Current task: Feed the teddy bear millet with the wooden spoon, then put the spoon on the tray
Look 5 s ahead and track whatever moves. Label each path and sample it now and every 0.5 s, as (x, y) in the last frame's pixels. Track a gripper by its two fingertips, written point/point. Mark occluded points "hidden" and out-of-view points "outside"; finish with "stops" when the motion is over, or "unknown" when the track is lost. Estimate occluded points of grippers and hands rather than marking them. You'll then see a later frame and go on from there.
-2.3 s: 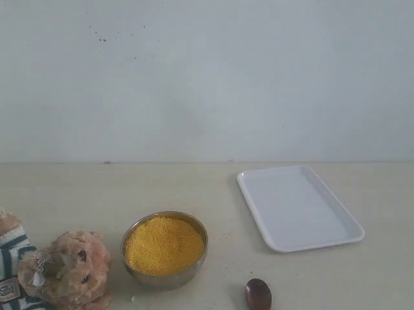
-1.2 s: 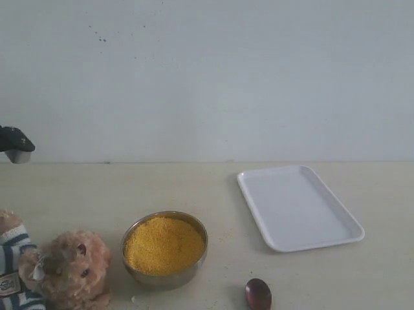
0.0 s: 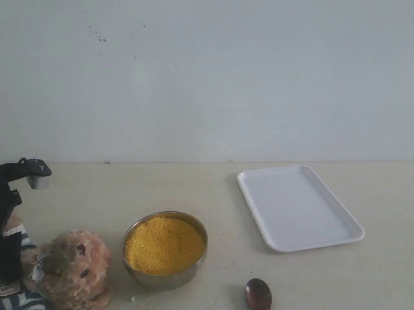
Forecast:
teddy bear in striped shirt: (50, 270) (57, 275) (58, 275) (54, 238) (61, 234) (56, 237) (46, 229) (44, 223) stops
robot's left gripper: (8, 245)/(16, 281) (24, 276)/(41, 301) (25, 285)/(41, 293) (13, 260)/(36, 263) (35, 231)/(62, 221) (33, 264)/(53, 240) (34, 268)/(41, 239) (34, 254)/(40, 229) (33, 252)/(39, 229) stops
robot's right gripper: outside outside outside outside outside outside outside outside (362, 186)/(362, 186) outside outside

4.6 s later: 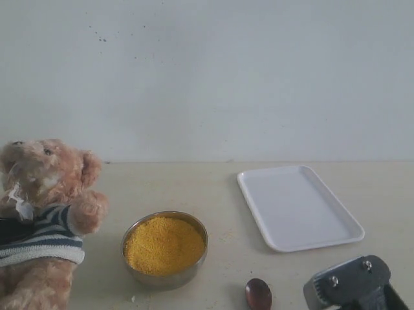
dark wooden spoon: (259, 301) (259, 301) (259, 301) (259, 301) (259, 301) (259, 301) (247, 294) (225, 237) (192, 195) (200, 215) hidden
robot's left gripper: (33, 251)/(40, 229) (33, 251)/(40, 229) (32, 246)/(39, 226) (32, 245)/(39, 225) (32, 245)/(39, 225) (32, 246)/(39, 226) (32, 246)/(39, 226) (32, 246)/(38, 223) (32, 245)/(38, 222) (32, 245)/(38, 222) (31, 242)/(37, 219)
robot's right gripper: outside outside outside outside outside outside outside (251, 300)/(259, 292) (184, 195)/(188, 186) (237, 215)/(234, 206) (220, 229)/(218, 220)

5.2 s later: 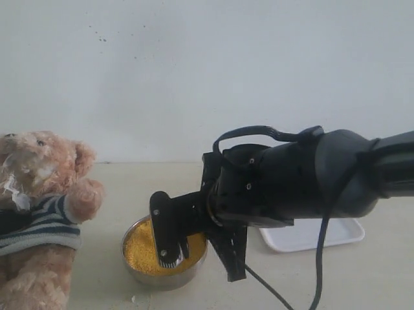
teddy bear in striped shirt: (41, 213) (41, 213) (42, 214) (44, 221) (51, 251) (54, 255) (56, 260) (58, 264) stops
dark wooden spoon: hidden hidden (201, 238) (208, 243) (205, 244) (163, 245) (122, 246) (85, 247) hidden hidden hidden
robot's left gripper: (31, 242)/(37, 219) (31, 241)/(37, 218) (32, 242)/(37, 219) (33, 250)/(39, 227) (37, 298)/(44, 268) outside/(53, 288) outside/(54, 289) outside/(55, 288) stops
robot's right gripper: (214, 226)/(212, 217) (209, 249)/(208, 240) (215, 245)/(217, 236) (216, 251)/(219, 243) (220, 246)/(223, 238) (210, 210)/(213, 202) (143, 208)/(149, 199) (102, 257)/(107, 247) (111, 244)/(113, 233) (110, 230)/(109, 219) (115, 231)/(115, 220)

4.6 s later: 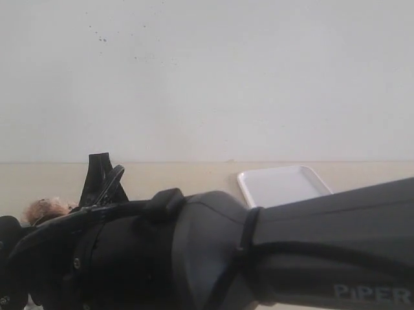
dark wooden spoon: hidden hidden hidden hidden (191, 202) (196, 208) (193, 232) (193, 251) (201, 247) (194, 247) (194, 242)
robot's right gripper: (112, 229)/(112, 218) (116, 237)/(116, 226) (117, 224)/(120, 212) (140, 224)/(144, 213) (212, 211)/(214, 202) (220, 229)/(220, 220) (207, 252)/(208, 243) (200, 258)/(202, 250) (206, 255)/(210, 246) (203, 261)/(208, 255) (194, 258)/(200, 253)

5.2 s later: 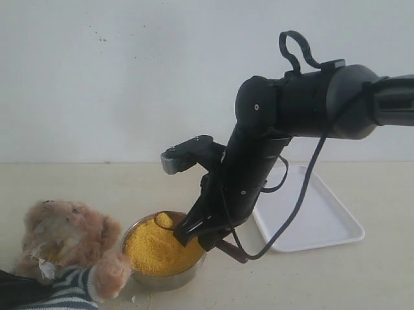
teddy bear in striped shirt: (65, 263) (69, 264) (73, 267) (76, 270) (75, 271) (75, 271) (75, 271) hidden hidden (75, 270) (70, 265)
dark wooden spoon: (198, 237) (191, 238) (189, 244) (179, 247) (118, 237) (106, 249) (107, 243) hidden hidden hidden hidden
robot's left gripper: outside/(57, 291) outside/(63, 292) outside/(60, 298) outside/(61, 306) outside/(59, 308) outside/(60, 307) outside/(60, 306) outside/(61, 304) outside/(63, 303) outside/(63, 303) outside/(62, 291)
robot's right gripper: (202, 247)/(209, 242) (199, 248)/(205, 244) (192, 254)/(198, 250) (193, 261)/(200, 257) (125, 249)/(134, 243) (120, 264)/(126, 254) (125, 248)/(127, 237) (118, 231)/(118, 220) (117, 231)/(116, 220) (135, 257)/(136, 245) (205, 219)/(209, 210)

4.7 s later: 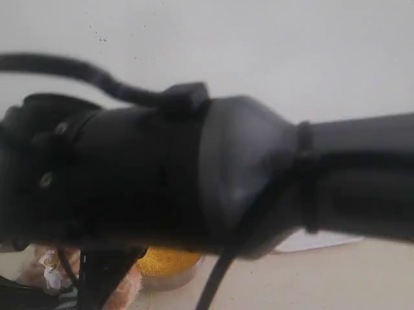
teddy bear in striped shirt: (75, 270) (67, 261) (59, 253) (56, 253) (55, 254) (54, 255) (54, 255) (62, 259) (71, 263) (74, 265) (68, 262)
dark wooden spoon: hidden hidden (184, 223) (189, 230) (194, 239) (198, 239) (201, 238) (200, 244) (199, 249) (197, 243) (177, 234)
robot's left gripper: outside/(63, 303) (51, 305)/(60, 277) (45, 295)/(56, 268) (40, 296)/(52, 270) (39, 296)/(51, 270) (39, 296)/(51, 271) (39, 297)/(51, 272) outside/(58, 298) outside/(58, 298) outside/(58, 298) outside/(58, 291)
robot's right gripper: (136, 234)/(141, 223) (233, 188)/(235, 179) (218, 216)/(217, 208) (213, 238)/(212, 229) (211, 251)/(211, 242) (203, 258)/(204, 250) (216, 249)/(218, 240) (205, 269)/(210, 263) (205, 266)/(210, 260) (204, 258)/(210, 251) (200, 243)/(206, 237)

